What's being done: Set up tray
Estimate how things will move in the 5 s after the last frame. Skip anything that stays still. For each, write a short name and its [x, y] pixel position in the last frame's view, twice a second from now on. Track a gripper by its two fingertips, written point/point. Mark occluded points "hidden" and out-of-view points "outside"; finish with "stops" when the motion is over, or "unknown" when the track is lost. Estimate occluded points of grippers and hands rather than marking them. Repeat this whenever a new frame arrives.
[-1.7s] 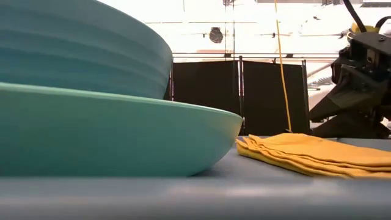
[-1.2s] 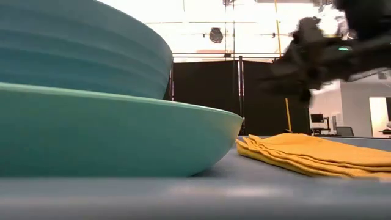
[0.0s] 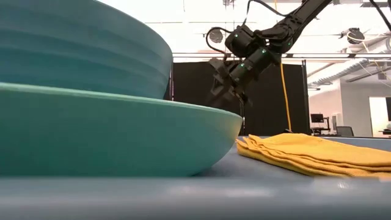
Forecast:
fork with orange handle: hidden hidden hidden hidden hidden [200, 107] [273, 67] [328, 64] [330, 84] [324, 102] [319, 121]
blue-gray tray: [208, 178] [208, 178] [208, 178] [208, 178] [208, 178] [208, 178] [208, 178] [208, 178] [206, 178] [203, 178] [200, 178]
blue ribbed bowl: [70, 64] [70, 64] [70, 64] [70, 64] [70, 64] [70, 64] [70, 64] [70, 64] [66, 66] [58, 69] [50, 72]
teal plate: [104, 133] [104, 133] [104, 133] [104, 133] [104, 133] [104, 133] [104, 133] [104, 133] [99, 134] [92, 136] [84, 137]
folded yellow napkin: [321, 156] [321, 156] [321, 156] [321, 156] [321, 156] [321, 156] [321, 156] [321, 156] [317, 157] [311, 159] [305, 160]
robot's right gripper: [206, 97]/[211, 101] [220, 110]/[227, 113] [221, 129]/[233, 133] [215, 131]/[225, 135] [219, 141]/[219, 142] [198, 115]/[198, 115] [247, 52]/[247, 53] [327, 34]/[327, 34] [344, 94]/[344, 94] [307, 113]/[307, 113] [278, 107]/[278, 107]

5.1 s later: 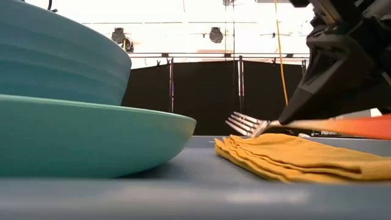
fork with orange handle: [318, 125] [306, 136] [295, 146] [290, 151] [289, 151] stops
spoon with orange handle: [324, 139] hidden hidden hidden hidden [324, 139] [324, 139] [324, 139] [322, 139] [320, 139] [315, 138]
blue ribbed bowl: [49, 72] [45, 74] [42, 75] stops
teal plate: [82, 137] [79, 138] [75, 139] [73, 139] stops
folded yellow napkin: [304, 160] [302, 162] [299, 164] stops
robot's right gripper: [281, 114]/[281, 114] [289, 138]/[289, 138] [282, 134]/[288, 140] [258, 115]/[263, 121] [246, 48]/[246, 48] [293, 61]/[293, 61] [310, 93]/[312, 93] [318, 122]/[326, 120] [311, 126]/[319, 125] [311, 134]/[319, 134] [315, 136]/[315, 136]

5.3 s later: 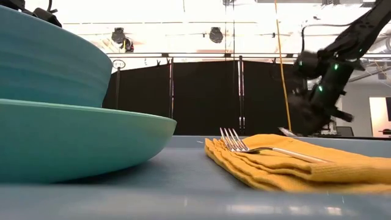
fork with orange handle: [287, 152] [287, 152] [287, 152] [287, 152] [287, 152] [281, 152] [258, 152] stops
spoon with orange handle: [310, 137] [307, 86] [329, 73] [328, 96] [322, 126] [315, 141] [308, 127] [314, 122] [312, 132] [309, 143] [300, 150]
blue-gray tray: [195, 180] [195, 180] [195, 180] [195, 180] [195, 180] [193, 180] [183, 178] stops
blue ribbed bowl: [39, 76] [39, 76] [39, 76] [39, 76] [39, 76] [36, 78] [26, 83] stops
teal plate: [71, 139] [71, 139] [71, 139] [71, 139] [71, 139] [69, 139] [58, 139] stops
folded yellow napkin: [297, 165] [297, 165] [297, 165] [297, 165] [297, 165] [293, 165] [279, 164] stops
robot's right gripper: [303, 128]/[303, 128] [289, 79]/[289, 79] [333, 60]/[333, 60] [302, 89]/[302, 90] [289, 136]/[289, 136] [271, 122]/[271, 122] [260, 121]/[260, 121] [284, 105]/[284, 105] [265, 116]/[265, 116] [273, 127]/[273, 128] [260, 131]/[267, 138]

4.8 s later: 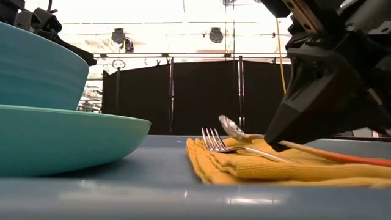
spoon with orange handle: [308, 149] [287, 152] [275, 154] [275, 154] [288, 149] [312, 138] [313, 135] [312, 138] [312, 142] [290, 151] [285, 153]
robot's right gripper: [268, 132]/[270, 134] [259, 129]/[267, 137] [242, 113]/[242, 113] [231, 126]/[231, 126] [248, 144]/[248, 144] [250, 145]/[250, 145] [256, 150]/[256, 150] [245, 145]/[245, 145] [246, 148]/[251, 150] [247, 120]/[254, 125] [252, 107]/[258, 110]

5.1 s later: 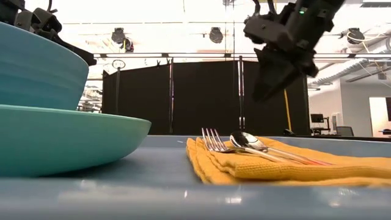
spoon with orange handle: [285, 153] [285, 153] [285, 153] [285, 153] [285, 153] [285, 153] [285, 153] [285, 153] [285, 153] [281, 153] [275, 152]
knife with cream handle: hidden hidden hidden hidden hidden [271, 81] [320, 90] [332, 88] [327, 107] [326, 146] [328, 148]
robot's right gripper: [253, 95]/[258, 97] [270, 112]/[275, 111] [278, 132]/[286, 131] [282, 140]/[289, 139] [275, 135]/[278, 135] [284, 61]/[286, 67] outside [342, 97]/[352, 106] [320, 96]/[329, 107] [326, 152]/[336, 159] [314, 146]/[341, 168]

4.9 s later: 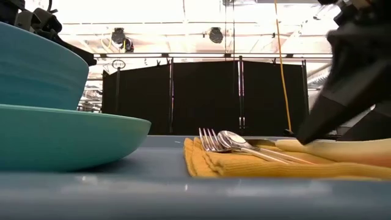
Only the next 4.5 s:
fork with orange handle: [254, 152] [270, 150] stops
spoon with orange handle: [272, 153] [283, 150] stops
knife with cream handle: [327, 149] [331, 148] [331, 148] [333, 149] stops
blue-gray tray: [183, 176] [194, 174] stops
blue ribbed bowl: [26, 83] [40, 76] stops
teal plate: [58, 139] [73, 138] stops
folded yellow napkin: [274, 163] [291, 159] stops
robot's right gripper: [317, 149]/[337, 165] [326, 129]/[350, 147] [275, 104]/[292, 115] [259, 129]/[275, 135] [248, 93]/[262, 104] [286, 62]/[289, 65] [280, 54]/[277, 61] [276, 46]/[275, 52] [286, 64]/[288, 68] [292, 67]/[294, 70]

